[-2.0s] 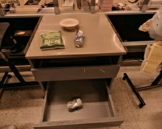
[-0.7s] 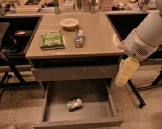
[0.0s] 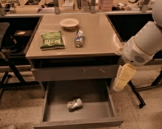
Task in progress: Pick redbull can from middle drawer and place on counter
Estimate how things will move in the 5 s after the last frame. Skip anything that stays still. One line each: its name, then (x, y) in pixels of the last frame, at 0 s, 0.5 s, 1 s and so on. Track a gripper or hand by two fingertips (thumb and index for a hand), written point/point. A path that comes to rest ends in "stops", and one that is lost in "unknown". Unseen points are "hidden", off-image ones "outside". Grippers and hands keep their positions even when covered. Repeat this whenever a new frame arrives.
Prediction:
yellow-fingered robot gripper: (116, 91)/(115, 85) (101, 101)/(100, 95) (92, 108)/(92, 100) (86, 113)/(86, 104) (79, 115)/(79, 105) (78, 115)/(79, 105) (77, 113)/(77, 103) (76, 111)/(76, 101) (75, 111)/(75, 100) (75, 112)/(75, 101) (75, 114)/(75, 102)
human hand: outside outside outside outside outside outside (0, 94)/(1, 90) (0, 93)/(1, 89) outside outside (0, 88)/(0, 84)

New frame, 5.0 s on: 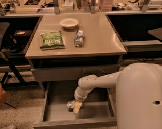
crumpled silver can: (75, 104) (75, 104) (75, 104) (74, 106) (73, 107) (75, 106) (80, 105) (86, 102) (88, 100) (91, 96) (97, 87)
yellow-fingered robot gripper: (75, 114)/(75, 102) (76, 116)/(76, 102) (76, 117)/(76, 103) (75, 113)/(75, 103) (75, 112)/(75, 104) (76, 112)/(77, 103) (82, 112)/(82, 102) (87, 109)/(87, 100) (89, 107)/(90, 98) (92, 103)/(92, 94) (97, 95)/(98, 85)

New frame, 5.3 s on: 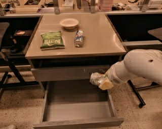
crumpled silver can: (101, 81) (102, 77) (106, 65) (107, 48) (106, 38) (104, 33) (102, 35) (101, 37) (101, 38) (102, 38) (103, 38)
yellow-fingered robot gripper: (101, 90)/(102, 80) (102, 86)/(102, 76) (106, 74)/(106, 65) (106, 56)/(107, 47) (105, 45)/(106, 36) (102, 40)/(103, 32) (101, 42)/(102, 34) (100, 44)/(101, 35) stops

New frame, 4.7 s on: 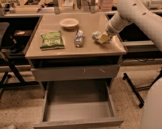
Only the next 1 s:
crumpled silver can: (102, 38) (104, 39) (106, 40)

